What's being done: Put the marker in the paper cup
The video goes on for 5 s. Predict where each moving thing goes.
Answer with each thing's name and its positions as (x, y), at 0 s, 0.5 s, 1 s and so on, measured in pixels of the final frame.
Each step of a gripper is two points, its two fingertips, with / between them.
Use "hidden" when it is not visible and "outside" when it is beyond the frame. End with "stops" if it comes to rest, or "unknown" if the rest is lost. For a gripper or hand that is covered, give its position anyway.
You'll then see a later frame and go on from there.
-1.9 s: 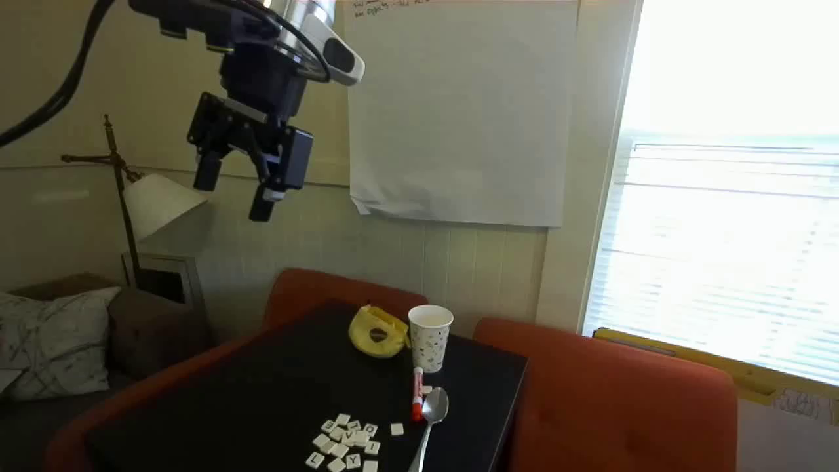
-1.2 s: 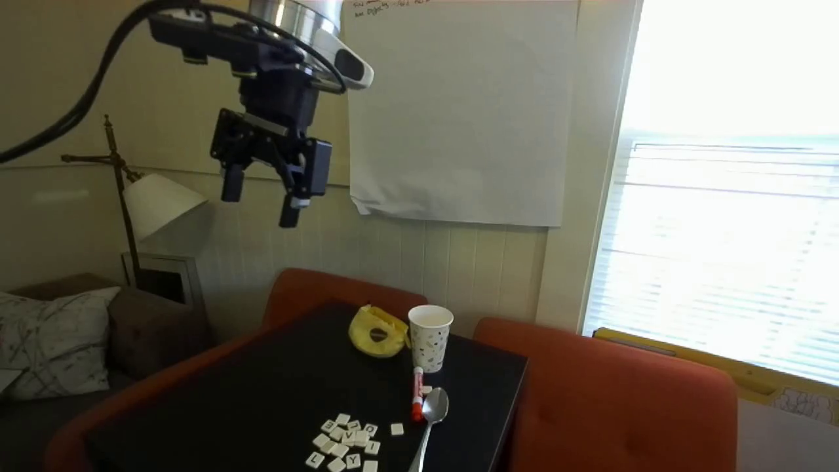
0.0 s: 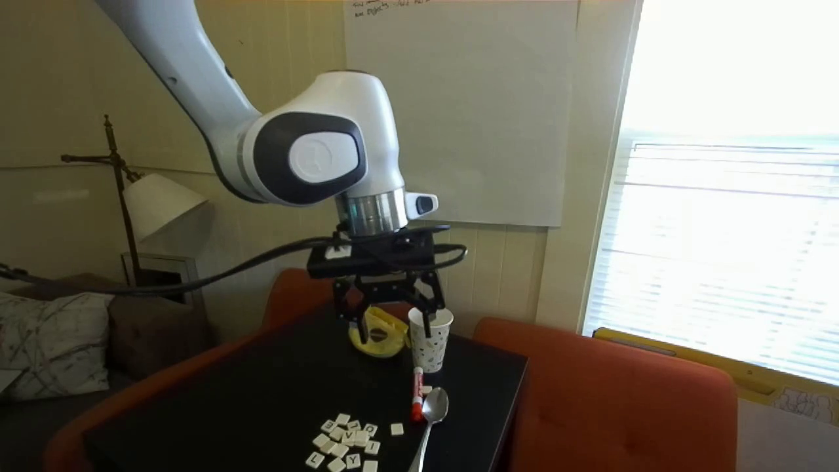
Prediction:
red and white marker: (417, 393) (417, 393) (417, 393) (417, 393) (417, 393) (417, 393) (412, 393) (430, 366) (466, 310) (479, 265) (445, 264)
gripper: (427, 334)/(370, 340) (424, 348)/(366, 353) (407, 377)/(352, 385) (415, 381)/(364, 390) (428, 386)/(386, 394) (430, 399)/(398, 406) (422, 411)/(403, 415) (429, 398)/(418, 400) (501, 314)/(492, 321) (498, 252)/(492, 261) (453, 250)/(451, 258)

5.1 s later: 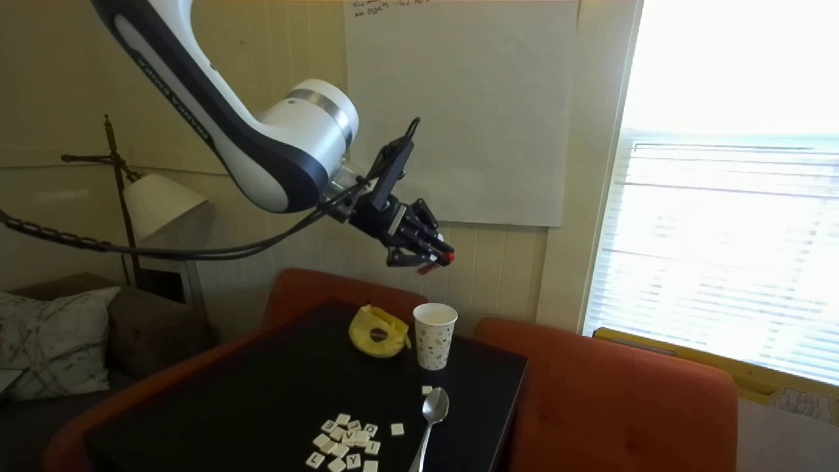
red and white marker: (437, 264) (434, 269) (430, 275) (432, 275) (433, 275) (433, 275) (435, 273) (434, 276) (438, 282) (440, 290) (439, 302)
gripper: (449, 253)/(447, 261) (445, 258)/(443, 266) (443, 260)/(441, 268) (445, 258)/(444, 266) (445, 258)/(444, 265) (446, 256)/(445, 263) (448, 252)/(448, 258) (446, 258)/(445, 265) (443, 273)/(443, 279) (454, 267)/(454, 273) (451, 282)/(450, 288)

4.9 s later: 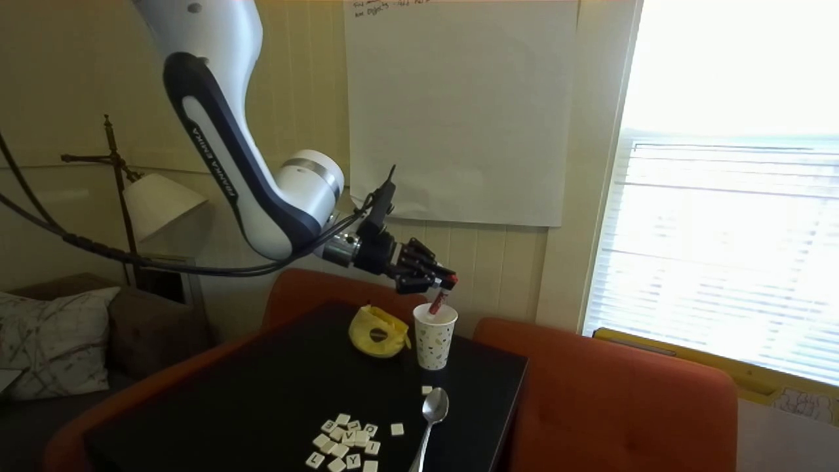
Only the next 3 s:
red and white marker: (440, 299) (437, 311) (433, 319) (436, 334) (436, 340) stops
gripper: (452, 277)/(452, 284) (448, 289)/(447, 296) (441, 294)/(441, 301) (441, 295)/(440, 307) (440, 281)/(437, 310) (435, 267)/(425, 297) (412, 273)/(391, 303)

